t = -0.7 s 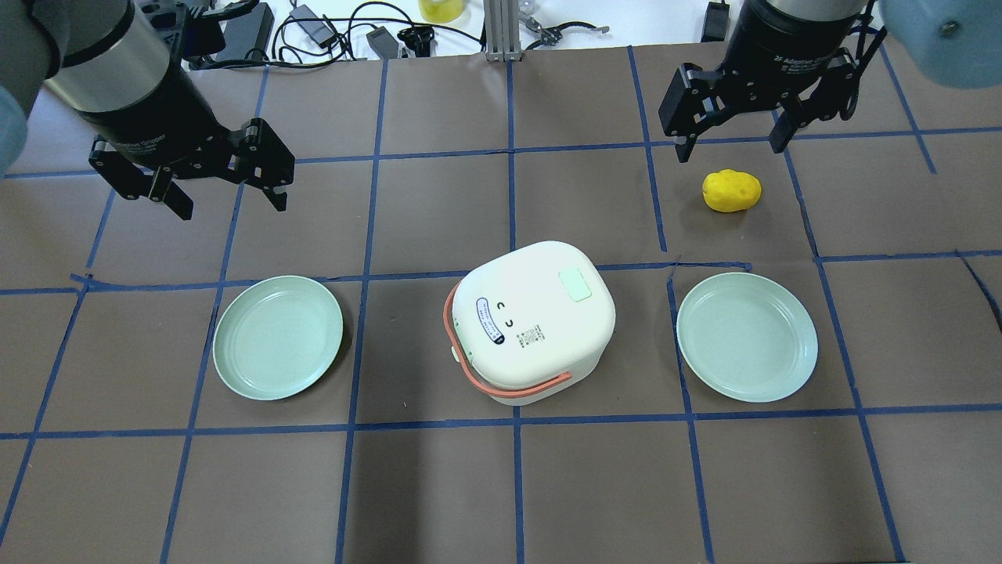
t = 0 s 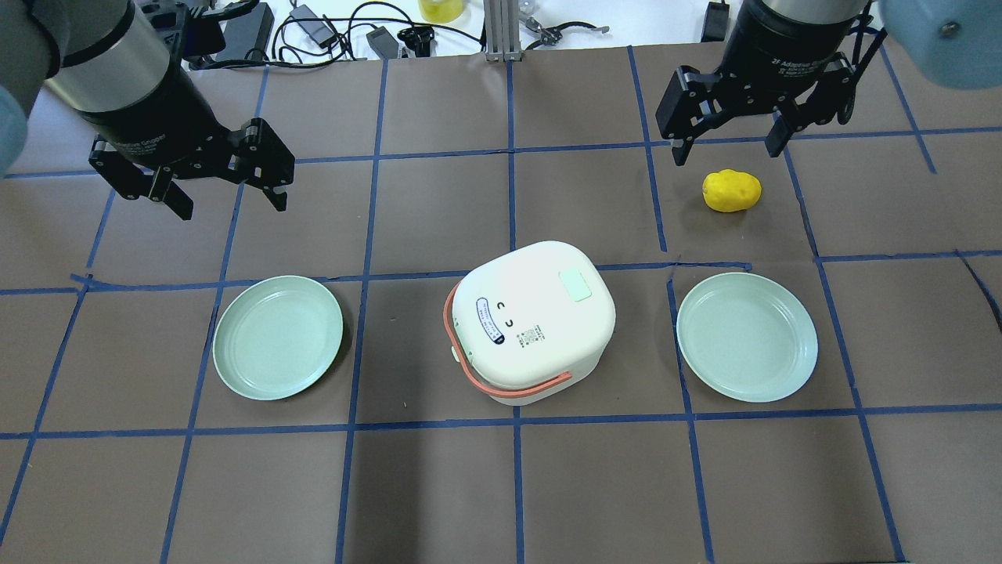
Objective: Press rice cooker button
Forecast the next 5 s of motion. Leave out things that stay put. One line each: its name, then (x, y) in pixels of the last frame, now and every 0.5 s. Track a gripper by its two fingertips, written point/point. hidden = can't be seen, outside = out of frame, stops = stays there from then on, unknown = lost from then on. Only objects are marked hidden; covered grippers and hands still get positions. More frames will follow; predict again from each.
robot's right gripper: (681, 158)/(768, 150) (678, 155)/(765, 147) (681, 154)/(768, 146) (671, 158)/(757, 153) (646, 183)/(701, 181) (620, 222)/(620, 222) (594, 244)/(594, 244) (578, 255)/(578, 255) (577, 267)/(577, 267) (579, 278)/(579, 278) (576, 262)/(576, 262)

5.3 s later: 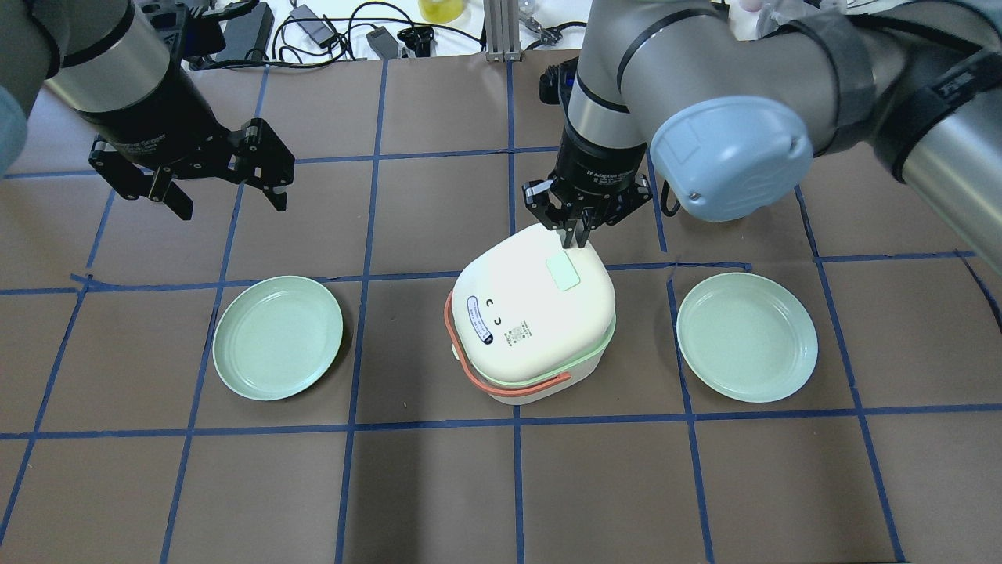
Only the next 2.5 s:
robot's right gripper: (571, 234)/(576, 234) (570, 175)/(644, 171) (641, 143)/(722, 144) (695, 143)/(778, 145) (711, 139)/(799, 143) (712, 140)/(800, 145)

